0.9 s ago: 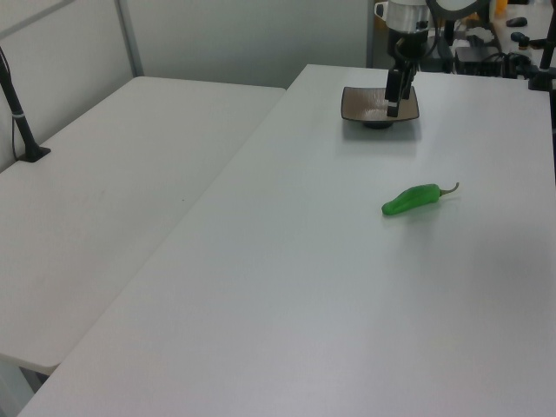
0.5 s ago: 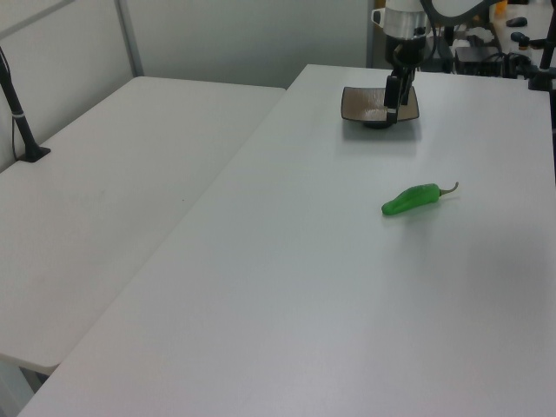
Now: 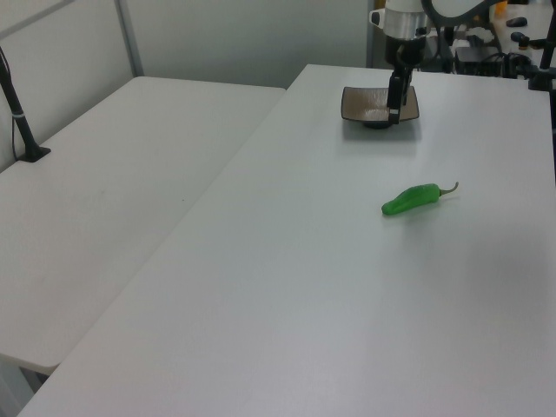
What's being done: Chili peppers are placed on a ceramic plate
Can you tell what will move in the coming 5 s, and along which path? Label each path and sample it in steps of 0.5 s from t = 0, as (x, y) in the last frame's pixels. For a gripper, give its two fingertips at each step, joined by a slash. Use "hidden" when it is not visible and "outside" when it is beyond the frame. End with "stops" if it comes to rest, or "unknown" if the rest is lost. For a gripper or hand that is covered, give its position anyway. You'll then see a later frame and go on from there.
green chili pepper: (414, 198) (414, 198) (414, 198) (414, 198) (416, 200) (408, 181) (392, 131) (374, 94) (366, 83) (367, 105) (372, 106)
gripper: (401, 106)/(394, 123) (408, 128)/(417, 145) (417, 161)/(436, 175) (410, 187)/(430, 201) (418, 197)/(427, 202) (415, 190)/(423, 196) (396, 125)/(401, 131) (380, 87)/(378, 93) (374, 80)/(369, 85) (383, 69)/(371, 80) (386, 75)/(370, 85)

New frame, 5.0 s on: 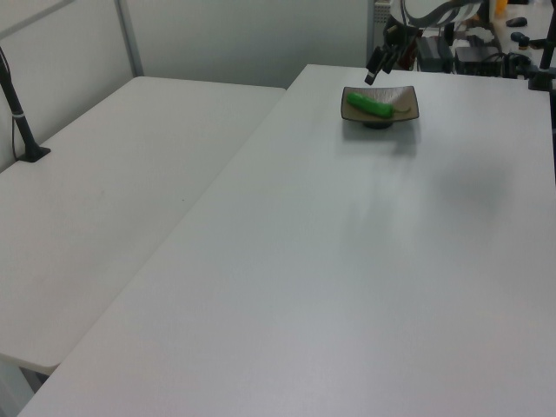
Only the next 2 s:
gripper: (386, 74)/(370, 84) (413, 71)/(399, 78) (409, 86)/(395, 102) (397, 98)/(385, 115) unknown

